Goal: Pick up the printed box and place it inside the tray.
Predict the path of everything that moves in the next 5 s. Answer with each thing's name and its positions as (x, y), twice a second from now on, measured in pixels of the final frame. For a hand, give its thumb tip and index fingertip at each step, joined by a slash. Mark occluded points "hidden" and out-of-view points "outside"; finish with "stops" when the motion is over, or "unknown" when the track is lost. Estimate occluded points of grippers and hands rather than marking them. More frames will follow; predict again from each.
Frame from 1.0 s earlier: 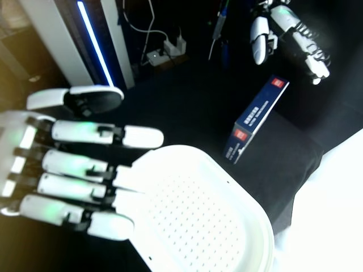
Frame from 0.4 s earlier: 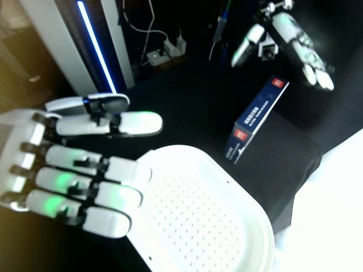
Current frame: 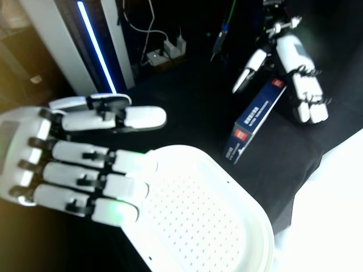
blue and white printed box: (256, 119) (248, 119) (260, 118) (243, 108) (227, 97) (213, 94) (209, 95) (208, 94) (207, 95) (200, 102) (190, 111)
left hand: (130, 102)/(165, 116) (130, 102)/(168, 114) (129, 103)/(166, 116) (151, 93)/(197, 99) (173, 84)/(227, 83) (188, 76)/(238, 69) (193, 79)/(226, 81) (193, 79)/(225, 81) (190, 80)/(222, 84) (179, 86)/(212, 91) (166, 91)/(199, 96)
right hand: (234, 92)/(304, 121) (246, 97)/(268, 125) (253, 101)/(271, 116) (242, 85)/(260, 104) (231, 69)/(248, 92) (220, 60)/(231, 91) (219, 61)/(231, 94) (219, 61)/(230, 94) (204, 45)/(254, 79) (200, 40)/(272, 68) (200, 36)/(281, 55)

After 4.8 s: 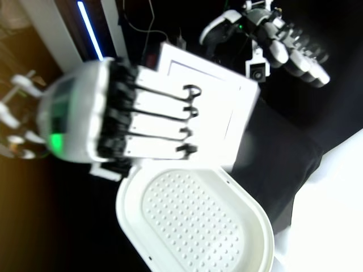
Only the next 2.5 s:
blue and white printed box: (193, 109) (185, 115) (175, 130) (158, 173) (160, 189) (161, 190)
left hand: (170, 91)/(203, 96) (161, 91)/(193, 96) (147, 100)/(178, 106) (118, 145)/(150, 156) (117, 150)/(178, 151) (125, 138)/(203, 129)
right hand: (201, 42)/(281, 62) (199, 27)/(281, 43) (196, 16)/(280, 27) (193, 13)/(271, 25) (190, 11)/(267, 24) (190, 13)/(266, 26)

